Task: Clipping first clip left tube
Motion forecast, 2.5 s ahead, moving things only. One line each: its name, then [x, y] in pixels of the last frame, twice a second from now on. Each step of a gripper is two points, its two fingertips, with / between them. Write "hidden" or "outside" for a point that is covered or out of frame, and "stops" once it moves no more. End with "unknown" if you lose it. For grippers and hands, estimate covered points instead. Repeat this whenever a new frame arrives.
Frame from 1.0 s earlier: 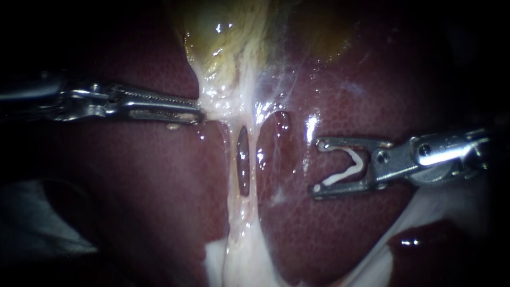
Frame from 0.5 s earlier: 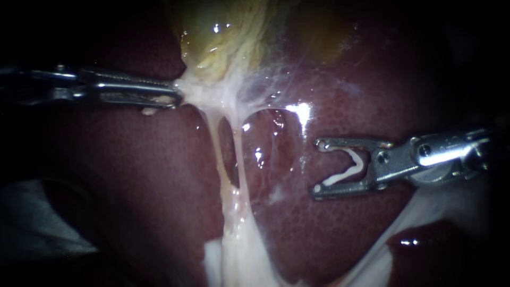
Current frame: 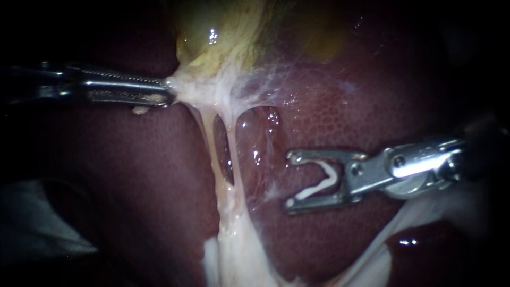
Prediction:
white surgical clip: [317, 179] [257, 199] [246, 191] [236, 192] [225, 206] [217, 218]
right gripper: [288, 157]/[285, 208] [231, 176]/[226, 224] [223, 171]/[218, 217] [211, 177]/[208, 216] [196, 202]/[196, 225] [183, 222]/[186, 233]

